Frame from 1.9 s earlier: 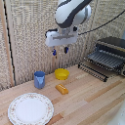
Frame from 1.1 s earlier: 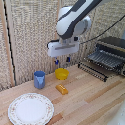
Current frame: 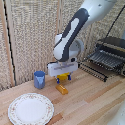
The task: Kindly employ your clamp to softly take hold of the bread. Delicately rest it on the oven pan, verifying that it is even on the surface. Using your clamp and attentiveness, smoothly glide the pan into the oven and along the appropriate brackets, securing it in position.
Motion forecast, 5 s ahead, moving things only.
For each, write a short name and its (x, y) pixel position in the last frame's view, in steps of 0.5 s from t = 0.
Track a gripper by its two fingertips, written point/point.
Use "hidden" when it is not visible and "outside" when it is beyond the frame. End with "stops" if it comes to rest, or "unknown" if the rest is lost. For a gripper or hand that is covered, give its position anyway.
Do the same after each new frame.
small golden bread loaf: (62, 89) (62, 89) (62, 89) (62, 89) (62, 88) (62, 81) (61, 70) (60, 59) (67, 46) (76, 39) (87, 37)
gripper: (70, 79)/(60, 81) (69, 83)/(59, 86) (68, 86)/(58, 89) (68, 86)/(58, 89) (65, 87)/(59, 89) (66, 79)/(59, 79) (65, 68)/(58, 68) (65, 58)/(59, 57) (71, 46)/(65, 45) (81, 39)/(76, 38) (92, 37)/(87, 36)

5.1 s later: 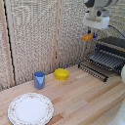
small golden bread loaf: (89, 37) (98, 41) (103, 46) (104, 50) (100, 52) (100, 54) (101, 56) (102, 58) stops
gripper: (94, 37)/(90, 36) (105, 41)/(100, 39) (109, 45)/(105, 43) (111, 50)/(106, 48) (106, 53)/(101, 51) (109, 54)/(104, 52) (108, 55)/(102, 53) (107, 49)/(99, 47) (107, 39)/(98, 38) (110, 37)/(99, 38) (113, 36)/(101, 39)

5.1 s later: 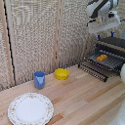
gripper: (113, 36)/(101, 39) (110, 35)/(98, 39) (107, 35)/(96, 39) (105, 37)/(95, 43) (103, 38)/(95, 45) (102, 40)/(95, 47) (96, 41)/(90, 49) (90, 41)/(86, 49) (86, 42)/(82, 50) (85, 47)/(81, 56) (91, 51)/(87, 60)

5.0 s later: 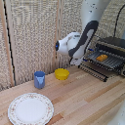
small golden bread loaf: (102, 58) (102, 58) (102, 58) (102, 58) (103, 57) (103, 57) (104, 56) (104, 55) (106, 55) (109, 54) (111, 54)
ribbed metal oven pan: (107, 59) (107, 59) (107, 59) (107, 59) (108, 59) (108, 59) (109, 58) (110, 57) (112, 56) (115, 55) (117, 54)
gripper: (91, 51)/(87, 60) (97, 57)/(93, 65) (101, 60)/(96, 68) (101, 60)/(96, 68) (100, 61)/(99, 64) (100, 61)/(99, 64) (101, 57)/(99, 60) (101, 57)/(100, 59) (103, 57)/(102, 60) (108, 57)/(106, 59) (110, 56)/(109, 58)

